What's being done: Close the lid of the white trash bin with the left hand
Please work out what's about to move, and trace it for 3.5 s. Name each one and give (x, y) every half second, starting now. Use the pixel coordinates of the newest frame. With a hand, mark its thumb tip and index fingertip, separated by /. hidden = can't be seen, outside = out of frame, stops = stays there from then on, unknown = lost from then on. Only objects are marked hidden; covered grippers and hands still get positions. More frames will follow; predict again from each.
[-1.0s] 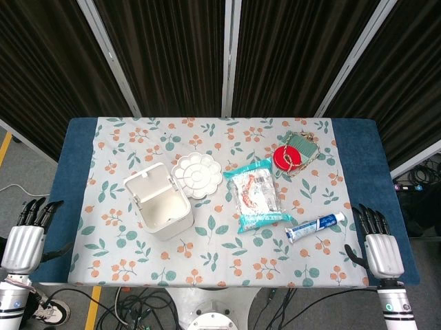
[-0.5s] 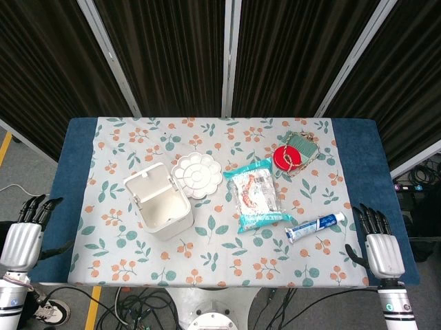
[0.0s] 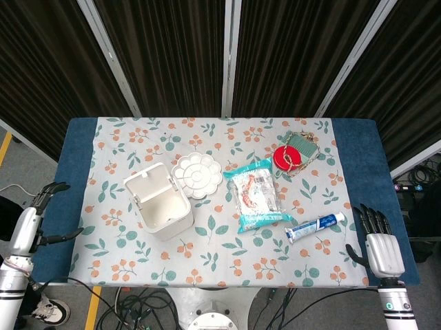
white trash bin lid: (149, 182) (149, 182) (149, 184) (152, 190) (158, 198) (162, 203) stops
left robot hand: (83, 229)/(70, 186) (107, 199)/(114, 168) (131, 204)/(140, 171) (147, 226)/(158, 188) (155, 246)/(164, 201) (156, 256)/(165, 209) (154, 254)/(163, 208) (152, 250)/(159, 204)

